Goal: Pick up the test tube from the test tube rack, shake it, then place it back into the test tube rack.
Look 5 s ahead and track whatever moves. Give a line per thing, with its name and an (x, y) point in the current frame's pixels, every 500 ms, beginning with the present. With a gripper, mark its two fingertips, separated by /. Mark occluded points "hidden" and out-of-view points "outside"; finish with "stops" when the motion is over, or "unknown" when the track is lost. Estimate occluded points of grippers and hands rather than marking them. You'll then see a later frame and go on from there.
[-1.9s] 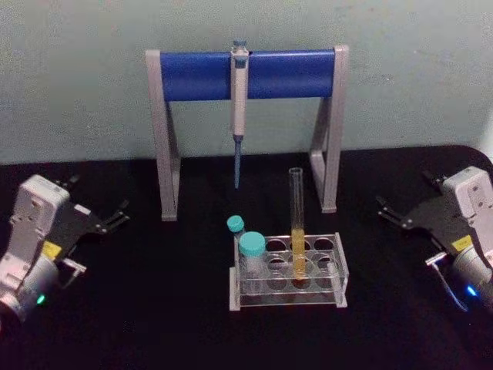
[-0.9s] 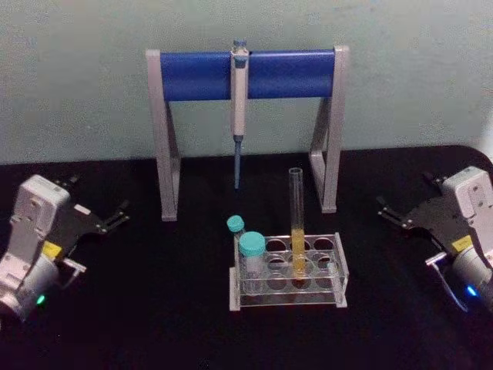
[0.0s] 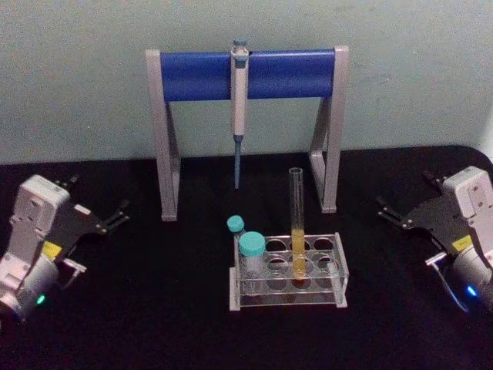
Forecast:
robot's right gripper: (382, 198)/(426, 173) (381, 199)/(425, 175) (360, 202)/(404, 181) (319, 210)/(359, 187) (288, 220)/(326, 197) (276, 219)/(312, 196) (272, 217)/(307, 193) (274, 214)/(304, 194) (284, 209)/(297, 200) (287, 207)/(295, 202) (290, 201)/(298, 196)

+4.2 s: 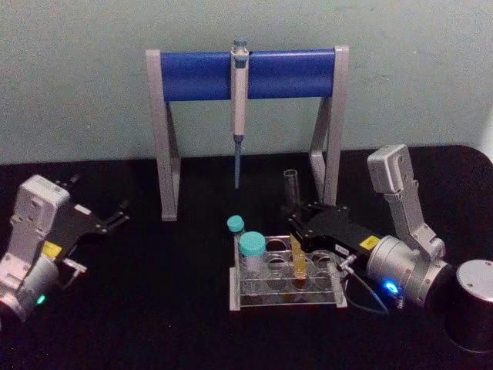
glass test tube with yellow liquid: (295, 226) (299, 221) (303, 216) (313, 190) (307, 165) (301, 166) (326, 167) (320, 167) (307, 167) (303, 165) (313, 162)
robot's right gripper: (287, 207)/(295, 202) (287, 207)/(295, 202) (295, 200)/(303, 194) (306, 176)/(316, 169) (301, 150)/(310, 144) (296, 151)/(306, 145) (320, 148)/(330, 142) (320, 176)/(329, 169) (291, 167)/(300, 160) (298, 149)/(308, 142) (308, 147)/(318, 141)

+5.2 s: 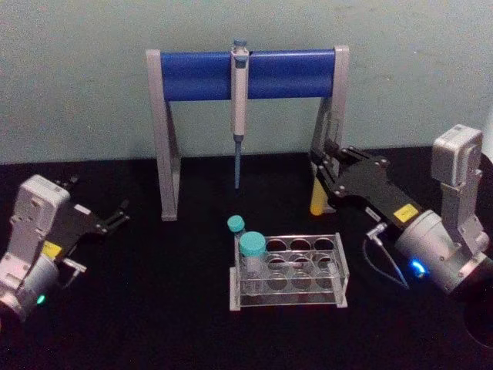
glass test tube with yellow liquid: (324, 163) (326, 198) (292, 183) (302, 172) (312, 165) (326, 170) (327, 193) (302, 185) (307, 161) stops
robot's right gripper: (319, 149)/(329, 143) (320, 177)/(329, 170) (286, 170)/(295, 162) (301, 148)/(311, 142) (304, 148)/(314, 142) (318, 149)/(328, 143) (323, 175)/(333, 168) (292, 174)/(301, 167) (302, 145)/(312, 139) stops

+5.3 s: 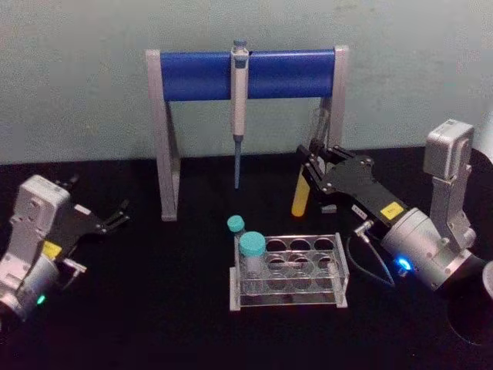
glass test tube with yellow liquid: (310, 163) (309, 166) (310, 181) (312, 197) (310, 197) (308, 203) (306, 211) (305, 218) (303, 224) (303, 228) (303, 228)
robot's right gripper: (305, 146)/(314, 141) (304, 149)/(313, 143) (307, 170)/(316, 163) (308, 180)/(317, 174) (304, 180)/(313, 174) (302, 187)/(311, 181) (301, 195)/(310, 189) (301, 202)/(310, 196) (299, 207)/(308, 202) (298, 212)/(307, 207) (298, 213)/(306, 208)

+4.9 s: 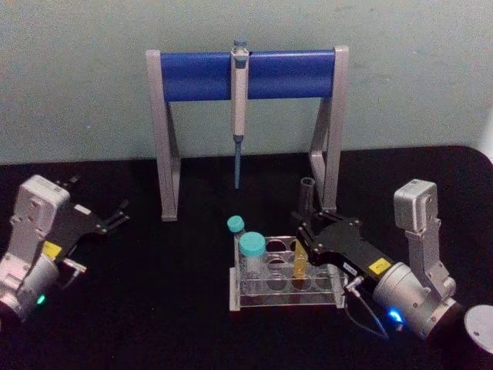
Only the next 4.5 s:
robot's right gripper: (298, 213)/(306, 208) (294, 215)/(308, 207) (285, 220)/(316, 201) (282, 223)/(320, 199) (312, 228)/(353, 204) (366, 223)/(413, 209) (361, 241)/(406, 228) stops

